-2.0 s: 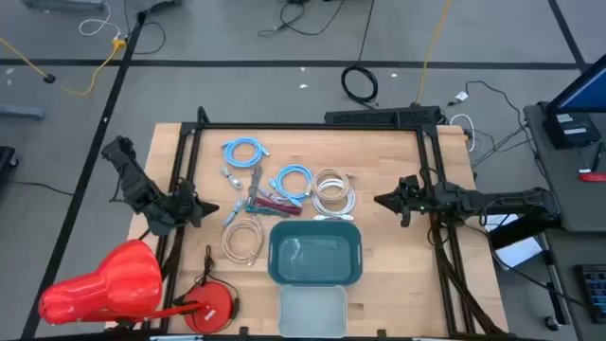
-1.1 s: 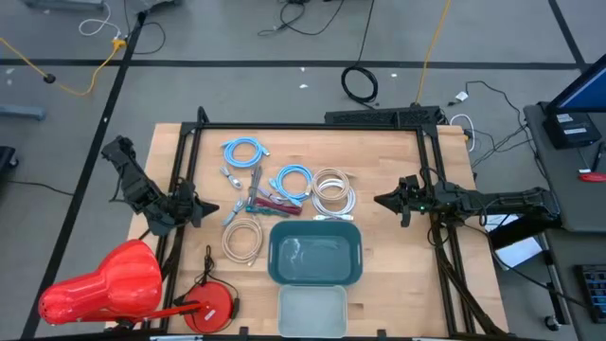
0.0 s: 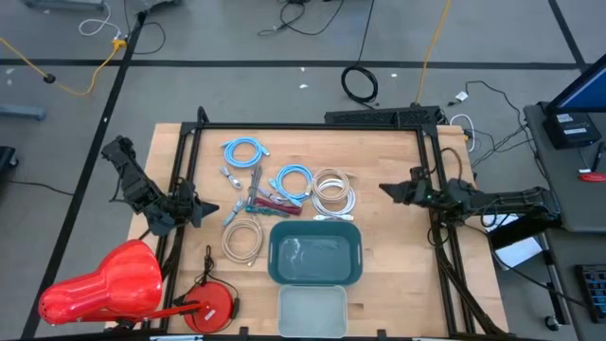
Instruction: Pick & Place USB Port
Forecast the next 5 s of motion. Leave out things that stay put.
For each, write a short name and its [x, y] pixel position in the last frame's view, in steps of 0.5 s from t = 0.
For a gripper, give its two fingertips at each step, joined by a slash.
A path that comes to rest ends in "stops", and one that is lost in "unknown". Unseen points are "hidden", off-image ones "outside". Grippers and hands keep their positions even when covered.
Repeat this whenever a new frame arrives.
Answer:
robot's left gripper: [220, 207]/[220, 208] [220, 207]/[220, 208] [213, 174]/[213, 174] [185, 131]/[184, 131] [195, 125]/[196, 125] [236, 164]/[237, 165] [242, 131]/[243, 131] [243, 132]/[252, 140] [245, 140]/[256, 146] [239, 128]/[246, 139] [244, 143]/[255, 151]
robot's right gripper: [381, 183]/[381, 183] [402, 159]/[402, 159] [419, 141]/[419, 141] [416, 140]/[416, 140] [411, 142]/[411, 142] [410, 142]/[410, 142] [409, 144]/[409, 144] [407, 145]/[407, 145] [404, 146]/[404, 146] [400, 148]/[400, 148] [399, 149]/[399, 149]

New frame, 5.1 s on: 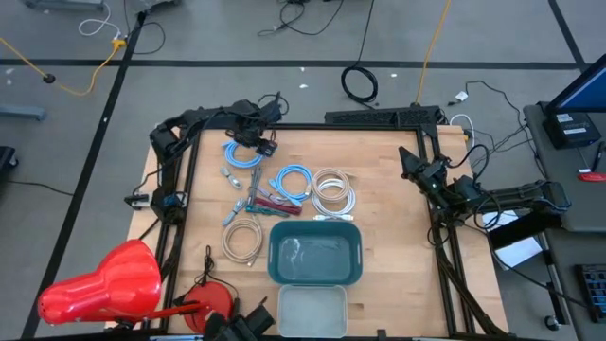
blue coiled cable: [243, 152] [260, 155] [269, 155] [269, 155] [269, 155] [268, 153] [273, 161] [303, 242] [306, 258] [315, 263] [324, 258]
robot's left gripper: [245, 147]/[258, 153] [264, 154]/[277, 154] [265, 132]/[276, 138] [260, 137]/[266, 143] [258, 144]/[264, 150] [253, 137]/[254, 139] [266, 150]/[267, 152] [302, 223]/[302, 225] [306, 241]/[306, 243] [306, 233]/[310, 240] [329, 223]/[331, 227]
robot's right gripper: [399, 149]/[399, 149] [395, 151]/[395, 151] [393, 152]/[393, 152] [392, 152]/[392, 152] [392, 152]/[392, 152] [392, 152]/[392, 152] [390, 154]/[390, 154] [390, 154]/[390, 154] [389, 154]/[389, 154] [386, 158]/[386, 158] [383, 166]/[383, 166]

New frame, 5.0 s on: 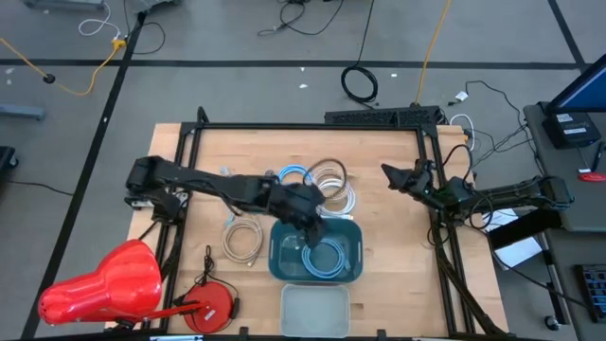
small white bundled USB cable: [231, 177] [231, 177] [231, 177] [231, 177] [231, 177] [230, 177] [249, 174] [286, 171] [299, 179] [310, 183] [313, 184]
robot's left gripper: [329, 223]/[331, 227] [254, 161]/[259, 164] [234, 177]/[239, 179] [229, 181]/[234, 180] [225, 177]/[232, 175] [226, 182]/[235, 180] [255, 176]/[256, 176] [297, 170]/[298, 170] [306, 179]/[306, 179] [313, 187]/[313, 188] [315, 190]/[316, 191]
robot's right gripper: [383, 166]/[383, 166] [385, 163]/[384, 161] [366, 167]/[363, 162] [366, 165]/[363, 160] [365, 176]/[361, 170] [365, 178]/[360, 173] [358, 175]/[355, 173] [335, 170]/[334, 168] [312, 179]/[312, 177] stops

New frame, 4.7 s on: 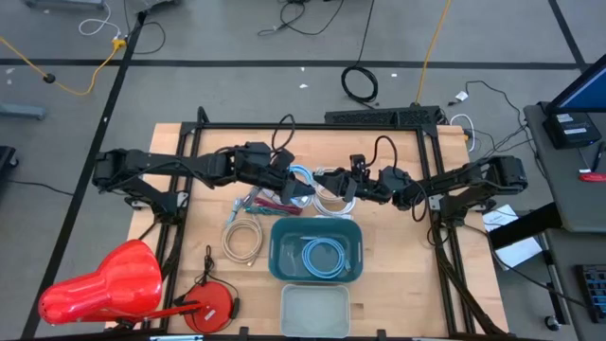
small white bundled USB cable: [312, 184] [313, 184] [327, 232] [335, 261] hidden hidden hidden hidden [317, 310] stops
robot's left gripper: [314, 190]/[314, 191] [314, 189]/[314, 191] [292, 161]/[290, 164] [295, 196]/[298, 200] [286, 222]/[289, 226] [280, 232]/[283, 236] [278, 231]/[282, 236] [268, 204]/[274, 207] [223, 198]/[231, 201] [222, 216]/[230, 219] [228, 215]/[236, 218]
robot's right gripper: [314, 176]/[313, 173] [313, 176]/[313, 175] [321, 214]/[320, 213] [340, 279]/[340, 279] [315, 304]/[315, 303] [323, 314]/[322, 313] [314, 326]/[311, 310] [306, 296]/[300, 277] [307, 222]/[310, 205] [304, 202]/[308, 187] [304, 207]/[309, 193]

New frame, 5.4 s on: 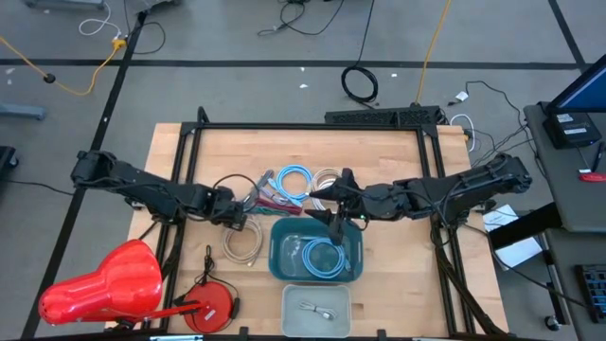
pale blue bundled USB cable: [235, 213] [239, 208] [260, 191] [289, 194] [295, 193] [295, 193] [296, 195] [296, 199] [296, 200] [295, 208] [314, 261]
robot's left gripper: [223, 218]/[230, 220] [231, 215]/[232, 215] [264, 193]/[265, 193] [291, 209]/[291, 209] [295, 203]/[295, 203] [295, 204]/[295, 204] [295, 208]/[295, 208] [295, 212]/[295, 212] [294, 214]/[294, 217] [271, 191]/[265, 197] [267, 192]/[268, 197]
robot's right gripper: [305, 210]/[309, 196] [301, 210]/[306, 198] [295, 199]/[295, 193] [300, 193]/[299, 187] [299, 195]/[298, 192] [299, 197]/[298, 194] [299, 198]/[298, 191] [298, 197]/[298, 192] [298, 197]/[298, 195] [297, 204]/[297, 203] [317, 272]/[317, 271]

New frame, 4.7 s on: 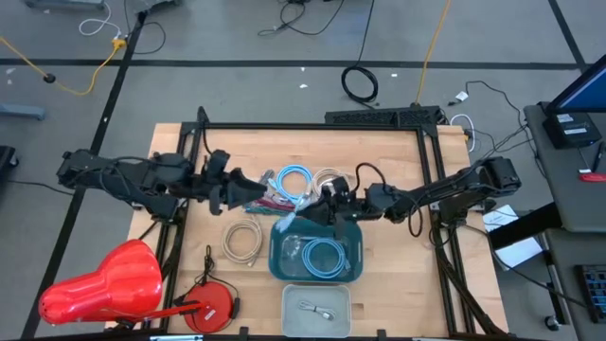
pale blue bundled USB cable: [294, 213] [328, 293] hidden hidden hidden [324, 323] stops
robot's left gripper: [268, 189]/[266, 194] [267, 193]/[268, 198] [274, 206]/[276, 210] [280, 235]/[283, 240] [279, 238]/[282, 243] [281, 221]/[286, 225] [268, 182]/[276, 187] [271, 169]/[278, 177] [284, 155]/[290, 165] [281, 163]/[287, 172] [280, 170]/[286, 179]
robot's right gripper: [297, 214]/[297, 213] [329, 292]/[328, 291] [326, 300]/[326, 300] [331, 310]/[331, 310] [329, 327]/[327, 318] [306, 319]/[304, 303] [298, 246]/[300, 231] [295, 225]/[300, 212] [303, 226]/[308, 213] [313, 208]/[318, 196] [313, 213]/[319, 200]

